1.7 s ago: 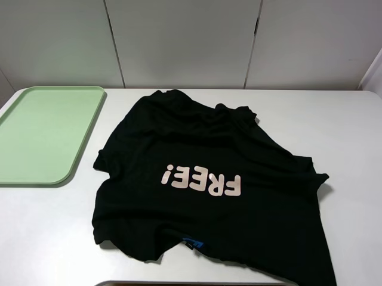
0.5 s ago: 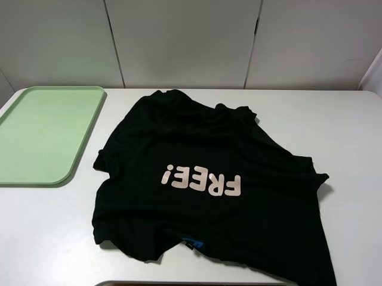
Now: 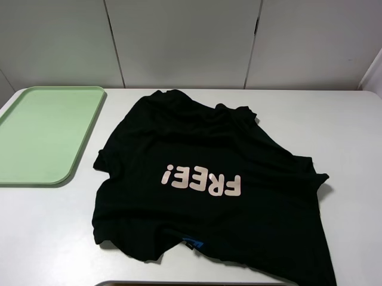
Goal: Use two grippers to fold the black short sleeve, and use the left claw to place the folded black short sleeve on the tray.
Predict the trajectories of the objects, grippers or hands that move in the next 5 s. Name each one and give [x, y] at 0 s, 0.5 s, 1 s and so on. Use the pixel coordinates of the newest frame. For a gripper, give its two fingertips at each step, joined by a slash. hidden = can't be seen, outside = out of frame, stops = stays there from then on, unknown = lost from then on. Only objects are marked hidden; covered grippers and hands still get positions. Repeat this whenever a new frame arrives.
left gripper: outside outside outside [87, 172]/[79, 115] [108, 179]/[106, 136] [121, 176]/[121, 143] [129, 166]/[130, 140] [139, 172]/[142, 149] [136, 180]/[139, 156] [134, 183]/[137, 159] [134, 183]/[137, 159]
right gripper: outside outside outside [282, 163]/[298, 117] [285, 180]/[290, 139] [283, 189]/[283, 154] [270, 193]/[270, 161] [267, 190]/[267, 160] [269, 193]/[268, 163] [274, 202]/[273, 173] [267, 207]/[268, 178]

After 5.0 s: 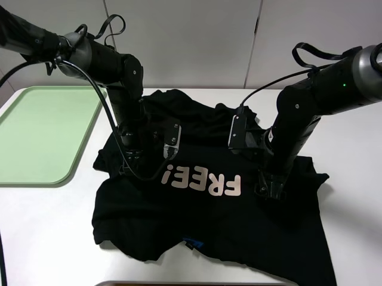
black short-sleeve shirt: [207, 185] [207, 185] [207, 185] [207, 186] [207, 186] [209, 183] [218, 167] [223, 141] [214, 100] [208, 82] [206, 80]
left gripper: [134, 183]/[137, 159] [134, 183]/[137, 159] [134, 181]/[137, 163] [134, 179]/[136, 168] [135, 177]/[135, 172] [132, 158]/[133, 153] [132, 129]/[133, 124] [129, 99]/[130, 94] [118, 64]/[120, 59] [105, 23]/[107, 18] [96, 11]/[98, 6]
right gripper: [267, 207]/[268, 179] [267, 210]/[268, 184] [269, 208]/[269, 188] [271, 206]/[271, 193] [273, 203]/[272, 198] [280, 191]/[280, 185] [304, 173]/[303, 167] [329, 142]/[328, 136] [347, 87]/[346, 81] [364, 64]/[363, 58] [375, 65]/[374, 59]

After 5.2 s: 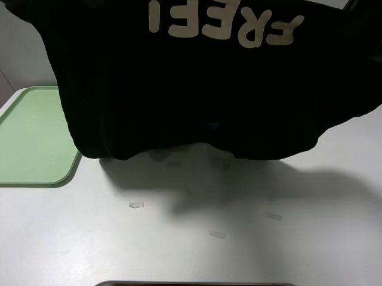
black short-sleeve shirt: [207, 77] [205, 78] [204, 78] [202, 78] [210, 77] [211, 84] [205, 96] [211, 99] [219, 101] [229, 102] [230, 112]
left gripper: [94, 5]/[97, 1] outside outside outside outside outside outside outside [122, 67]/[124, 63] [145, 79]/[147, 75] [156, 98]/[159, 94]
right gripper: [379, 63]/[378, 57] outside outside outside outside outside outside outside [337, 61]/[335, 57] [322, 68]/[320, 64] [311, 88]/[309, 84]

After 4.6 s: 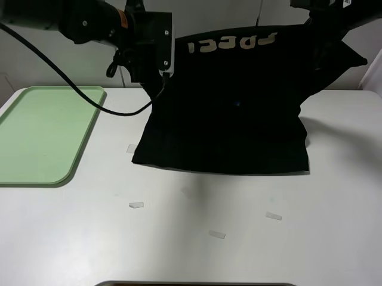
black short-sleeve shirt: [232, 102] [230, 117] [227, 131] [223, 141] [216, 145] [213, 146] stops
left gripper: [154, 84]/[156, 80] [157, 103]/[159, 99] [160, 123]/[162, 119] [158, 139]/[162, 132] [149, 150]/[158, 136] [142, 139]/[153, 121] [130, 95]/[136, 74] [78, 60]/[81, 48] [38, 80]/[43, 67] outside outside
right gripper: [316, 71]/[314, 67] [309, 95]/[307, 91] [302, 120]/[300, 116] [300, 138]/[302, 134] [303, 149]/[317, 144] [301, 144]/[327, 130] [303, 126]/[341, 111] [304, 118]/[347, 106] [301, 116]/[344, 105] [300, 114]/[343, 104] [299, 114]/[342, 103]

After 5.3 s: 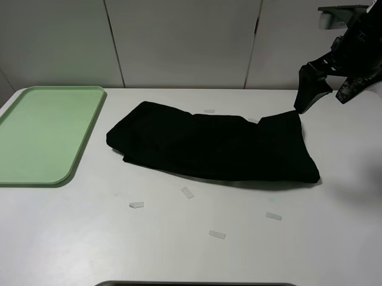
black short-sleeve shirt: [213, 146] [213, 146] [213, 146] [213, 146] [213, 146] [217, 145] [225, 144] [253, 141] [281, 138] [293, 140] [290, 144]
right gripper: [299, 113]/[341, 103] [290, 106]/[333, 98] [286, 119]/[324, 117] [282, 132]/[316, 136] [279, 138]/[310, 143] [284, 139]/[305, 143] [297, 139]/[303, 140] [321, 135]/[328, 136] [345, 131]/[352, 132] [351, 132]/[358, 134] [343, 131]/[350, 133]

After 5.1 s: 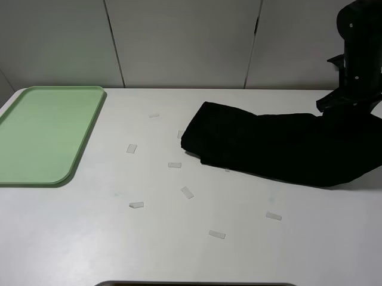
black short-sleeve shirt: [289, 145] [282, 145] [271, 144] [263, 143] [263, 143] [264, 143] [263, 143] [262, 143] stops
right gripper: [341, 131]/[349, 132] [324, 123]/[331, 123] [301, 124]/[308, 124] [288, 124]/[299, 123] [300, 121]/[326, 116] [312, 118]/[353, 110] [302, 118]/[349, 112] [274, 125]/[316, 125] [264, 132]/[303, 133] [270, 113]/[313, 111] [275, 100]/[321, 95]

